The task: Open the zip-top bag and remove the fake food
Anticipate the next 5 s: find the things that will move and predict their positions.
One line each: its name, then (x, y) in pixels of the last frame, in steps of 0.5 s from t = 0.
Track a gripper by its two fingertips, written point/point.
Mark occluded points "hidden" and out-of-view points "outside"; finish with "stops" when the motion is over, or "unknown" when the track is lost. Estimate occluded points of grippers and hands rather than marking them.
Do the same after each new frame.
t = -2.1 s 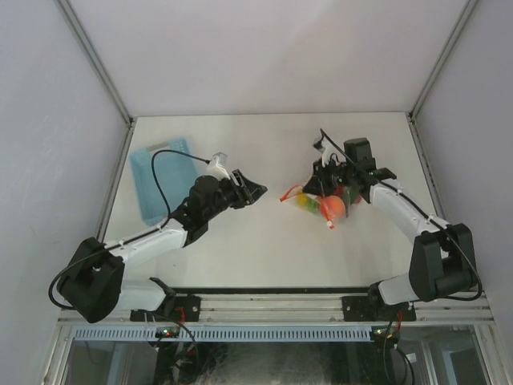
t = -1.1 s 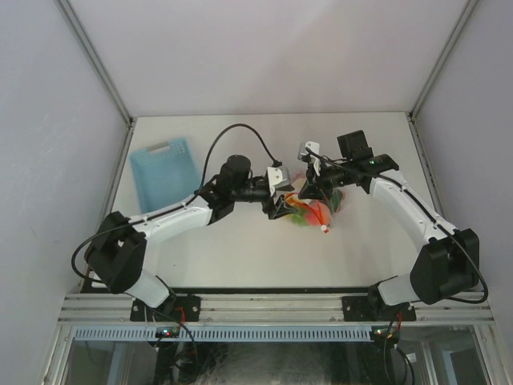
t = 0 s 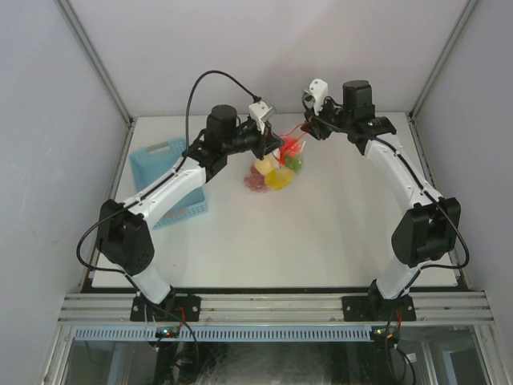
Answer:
clear zip-top bag with orange zipper: (276, 163) (284, 184) (285, 184) (286, 184) (287, 185) (290, 186) (298, 191) (298, 195) stops
green fake grapes: (293, 163) (290, 199) (291, 201) hidden hidden (295, 203) (303, 206) (305, 212) (305, 212) (305, 210) (307, 208)
orange fake peach: (292, 148) (302, 184) (304, 186) (305, 185) (306, 185) (310, 186) (318, 193) (318, 200) hidden hidden (320, 194)
robot's left gripper: (285, 143)/(285, 143) (288, 183)/(288, 183) (293, 183)/(293, 183) (295, 182)/(295, 182) (295, 183)/(295, 183) (295, 183)/(295, 183) (294, 186)/(294, 186) (300, 196)/(300, 196) (304, 193)/(304, 193) stops
robot's right gripper: (303, 128)/(307, 123) (316, 188)/(318, 173) (304, 224)/(298, 201) (297, 202)/(294, 184) (305, 199)/(303, 187) (313, 200)/(313, 200) (324, 219)/(323, 219) (318, 222)/(313, 206) (305, 215)/(305, 207) (307, 209)/(308, 200) (312, 212)/(312, 211)

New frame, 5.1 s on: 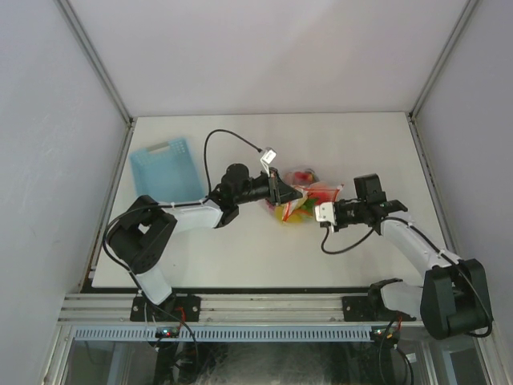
green fake grapes: (308, 207) (309, 220) (309, 221) (309, 221) (309, 220) (310, 217) (311, 216) (313, 210) (314, 203) (314, 199) (312, 195)
orange fake peach: (320, 194) (324, 207) (324, 209) (323, 208) (323, 206) (324, 204) (323, 204) (321, 205) stops
robot's left gripper: (302, 194)/(302, 194) (296, 201)/(296, 201) (297, 204)/(297, 204) (297, 205)/(297, 205) (298, 205)/(298, 205) (298, 205)/(298, 205) (298, 205)/(298, 205) (298, 204)/(298, 204) (296, 202)/(298, 203) (282, 189)/(295, 199) (282, 179)/(293, 203)
robot's right gripper: (314, 218)/(314, 217) (319, 242)/(319, 241) (323, 233)/(318, 220) (310, 232)/(304, 220) (309, 234)/(300, 221) (306, 224)/(305, 222) (310, 221)/(309, 219) (311, 216)/(311, 214) (315, 198)/(315, 196) (315, 191)/(316, 189) (313, 185)/(314, 183)

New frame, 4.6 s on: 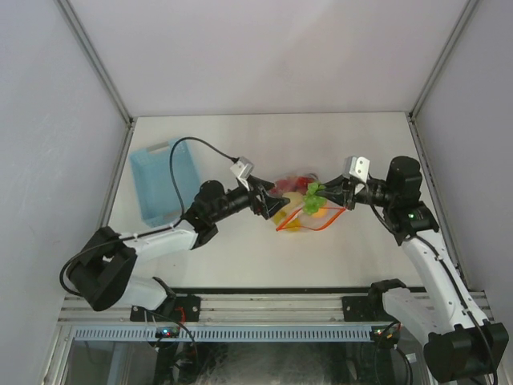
green fake grapes: (313, 198) (312, 193) (312, 192) (312, 191) (313, 191) (297, 189) (249, 170) (206, 156) (180, 156) (170, 161) (171, 161)
robot's left gripper: (275, 185)/(289, 199) (290, 181)/(302, 208) (305, 181)/(317, 204) (316, 186)/(323, 198) (317, 190)/(317, 191) (297, 185)/(297, 186) (254, 165)/(254, 166) (207, 158)/(208, 158) (179, 161)/(180, 160) (172, 165)/(172, 164) (171, 163)/(171, 162)
robot's right gripper: (315, 189)/(315, 187) (313, 184)/(313, 182) (312, 183)/(313, 182) (310, 185)/(311, 183) (310, 187)/(312, 179) (309, 191)/(314, 172) (310, 191)/(316, 171) (311, 192)/(316, 172) (311, 194)/(317, 174) stops

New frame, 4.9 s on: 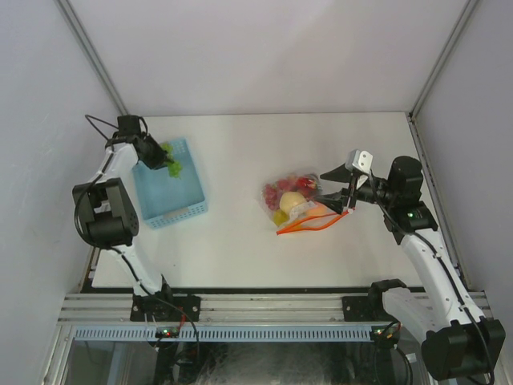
green fake grapes: (170, 160) (177, 163) (180, 166) hidden hidden (180, 166) stops
robot's left gripper: (170, 163)/(171, 162) (176, 163)/(180, 159) (167, 162)/(182, 145) (154, 138)/(175, 126) (181, 147)/(205, 146) (265, 180)/(285, 203) (291, 201)/(303, 225) (303, 208)/(308, 218) (302, 206)/(302, 206) (306, 201)/(306, 201) (308, 200)/(308, 200)
robot's right gripper: (314, 196)/(320, 176) (314, 197)/(320, 177) (315, 196)/(322, 177) (317, 198)/(323, 178) (317, 206)/(324, 184) (321, 211)/(325, 192) (324, 211)/(328, 194) (325, 211)/(328, 196) (326, 216)/(326, 210) (316, 226)/(316, 222) (316, 214)/(316, 205)

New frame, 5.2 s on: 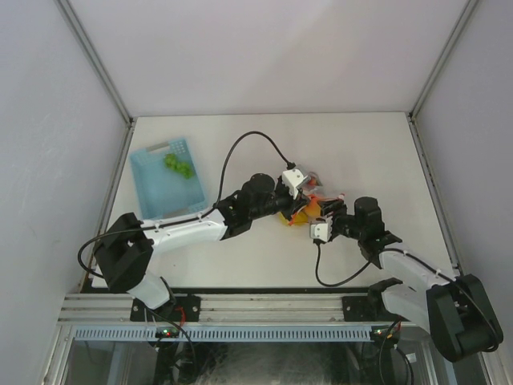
clear zip-top bag with orange zipper: (303, 197) (302, 197) (300, 194) (299, 192) (300, 194) (301, 194) (299, 195) (297, 195) stops
robot's right gripper: (316, 218)/(316, 203) (316, 222)/(312, 202) (315, 212)/(309, 194) (314, 201)/(311, 188) (316, 212)/(316, 197) (316, 217)/(318, 200) (318, 220)/(320, 204) (315, 218)/(318, 200) (313, 217)/(316, 196) (309, 209)/(313, 190) (313, 212)/(317, 195)

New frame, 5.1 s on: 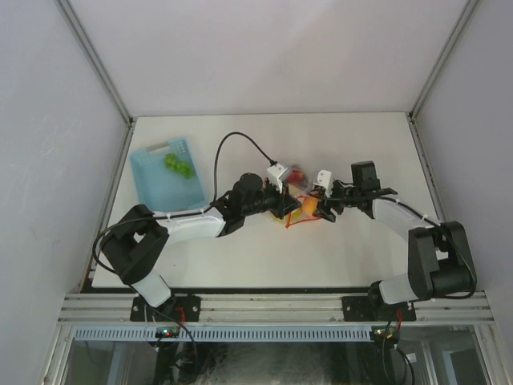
clear zip-top bag with orange zipper: (293, 196) (293, 195) (289, 193) (286, 192) stops
orange fake peach: (311, 205) (313, 205) (317, 197) (313, 184) (307, 181) (305, 183) (295, 184) (258, 181) (224, 184) (197, 190) (185, 191)
robot's left gripper: (300, 203)/(300, 203) (293, 201)/(294, 202) (273, 186)/(288, 199) (268, 176)/(287, 203) (291, 170)/(306, 201) (299, 172)/(311, 198) (296, 173)/(308, 196) (253, 178)/(270, 193) (196, 178)/(214, 176) (181, 194)/(197, 186) (173, 195)/(189, 186)
robot's right gripper: (313, 213)/(318, 195) (315, 213)/(320, 196) (321, 202)/(328, 187) (319, 181)/(324, 174) (310, 181)/(313, 176) (307, 183)/(309, 178) (307, 183)/(310, 178) (312, 188)/(316, 179) (313, 195)/(318, 184) stops

